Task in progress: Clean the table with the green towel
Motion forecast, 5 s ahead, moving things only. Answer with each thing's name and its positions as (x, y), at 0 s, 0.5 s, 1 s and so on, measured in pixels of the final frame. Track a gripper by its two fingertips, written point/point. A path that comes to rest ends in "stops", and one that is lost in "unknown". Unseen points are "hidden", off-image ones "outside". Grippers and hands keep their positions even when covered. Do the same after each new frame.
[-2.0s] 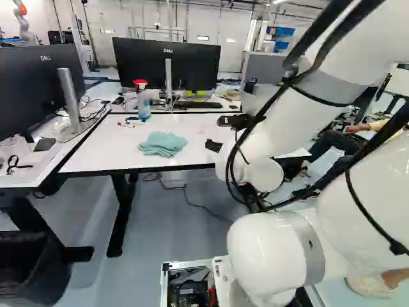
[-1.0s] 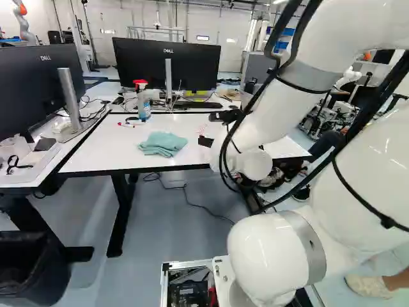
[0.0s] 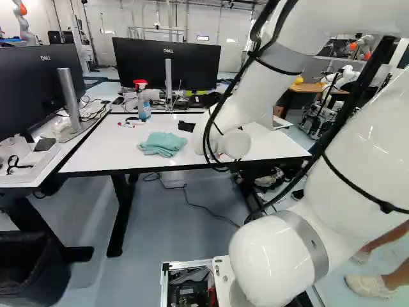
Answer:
green towel: (162, 144) (162, 144) (162, 144) (162, 144) (162, 144) (162, 144) (162, 144) (165, 139) (171, 132) (179, 128) (186, 128)
robot's right gripper: (182, 122)/(208, 120) (172, 124)/(198, 120) (162, 132)/(188, 127) (156, 142)/(181, 135) (152, 146)/(177, 139) (155, 146)/(174, 140) (163, 144)/(166, 143) (165, 136)/(168, 135) (171, 125)/(174, 125) (178, 122)/(181, 122) (188, 121)/(190, 121)

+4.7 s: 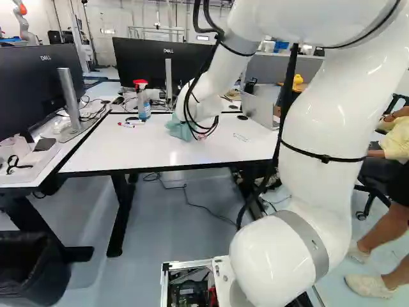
green towel: (183, 128) (188, 129) (193, 130) (196, 130) (196, 130) (196, 130) (196, 130) (197, 129) (200, 126) (206, 125) (208, 127)
robot's right gripper: (182, 122)/(185, 122) (191, 120)/(193, 120) (194, 123)/(197, 123) (194, 126)/(197, 126) (195, 128)/(197, 128) (195, 130)/(198, 130) (195, 130)/(198, 130) (195, 129)/(198, 129) (200, 125)/(202, 125) (206, 124)/(209, 124) (208, 126)/(210, 126)

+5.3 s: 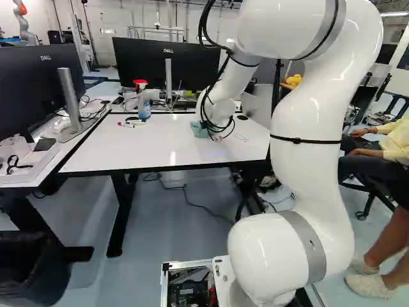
green towel: (206, 129) (199, 131) (194, 130) (197, 126) (204, 124) (211, 125) (206, 127) (201, 129) (194, 131) (187, 132) (182, 134)
robot's right gripper: (204, 128)/(206, 128) (197, 131)/(200, 130) (193, 129)/(195, 129) (198, 126)/(200, 126) (204, 124)/(207, 124) (211, 125)/(214, 125) (206, 127)/(209, 127) (199, 129)/(201, 129) (192, 132)/(195, 131) (187, 132)/(189, 131) (182, 131)/(185, 130)

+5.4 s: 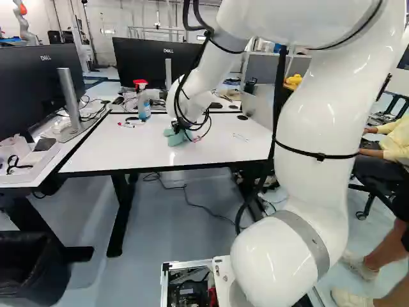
green towel: (178, 136) (174, 138) (175, 137) (181, 131) (188, 126) (196, 123) stops
robot's right gripper: (176, 134)/(179, 133) (172, 136)/(175, 135) (175, 135)/(178, 135) (182, 126)/(185, 126) (190, 120)/(192, 119) (196, 118)/(198, 118) (199, 119)/(201, 119) (199, 121)/(202, 121) (199, 126)/(202, 126) stops

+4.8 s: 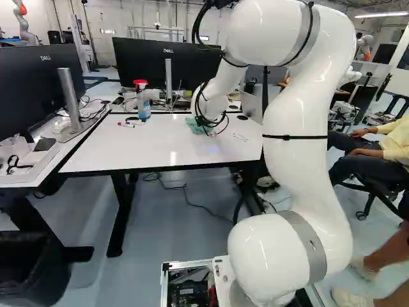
green towel: (199, 124) (201, 123) (205, 122) (204, 124) (202, 127) (199, 129) (193, 129) (190, 128) (195, 125) (201, 122) (206, 123)
robot's right gripper: (200, 127)/(202, 126) (199, 124)/(202, 123) (206, 123)/(208, 123) (208, 126)/(211, 126) (204, 129)/(206, 129) (198, 132)/(200, 132) (190, 132)/(192, 132) (191, 128)/(194, 128) (196, 125)/(198, 125) (202, 123)/(204, 123) (208, 125)/(210, 125)

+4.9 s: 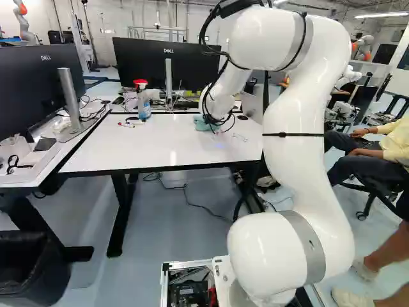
green towel: (207, 122) (203, 126) (200, 129) (194, 131) (189, 132) (187, 133) (182, 135) (178, 136) (181, 135) (188, 135) (193, 134)
robot's right gripper: (207, 124)/(210, 124) (208, 128)/(210, 128) (202, 131)/(205, 131) (195, 133)/(198, 133) (190, 132)/(193, 132) (189, 132)/(192, 132) (182, 131)/(185, 130) (177, 134)/(180, 133) (180, 133)/(183, 133) (189, 131)/(192, 131) (198, 130)/(201, 130)

